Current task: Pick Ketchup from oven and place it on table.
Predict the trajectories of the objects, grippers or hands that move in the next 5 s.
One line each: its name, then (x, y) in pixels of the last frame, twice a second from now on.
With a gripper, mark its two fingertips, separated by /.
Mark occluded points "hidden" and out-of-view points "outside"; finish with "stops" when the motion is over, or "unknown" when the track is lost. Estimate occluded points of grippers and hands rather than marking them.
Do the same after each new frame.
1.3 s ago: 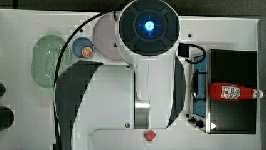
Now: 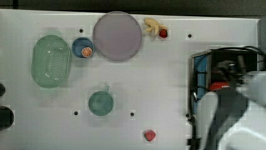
red ketchup bottle: (234, 92) (234, 92) (235, 93) (234, 94) hidden hidden hidden hidden hidden (138, 95) (138, 95)
gripper: (238, 98)/(230, 73) (251, 109)/(251, 86) (228, 105)/(228, 87) (237, 104)/(237, 88) (172, 56)/(163, 40) (130, 67)/(119, 56) (142, 84)/(134, 73) (148, 95)/(139, 83) (150, 91)/(140, 76) (155, 64)/(139, 41) (162, 88)/(146, 62)

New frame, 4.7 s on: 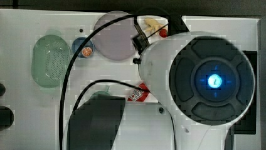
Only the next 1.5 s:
gripper: (159, 78)/(141, 50) (162, 86)/(146, 62) (159, 85)/(143, 60) (165, 86)/(151, 60)

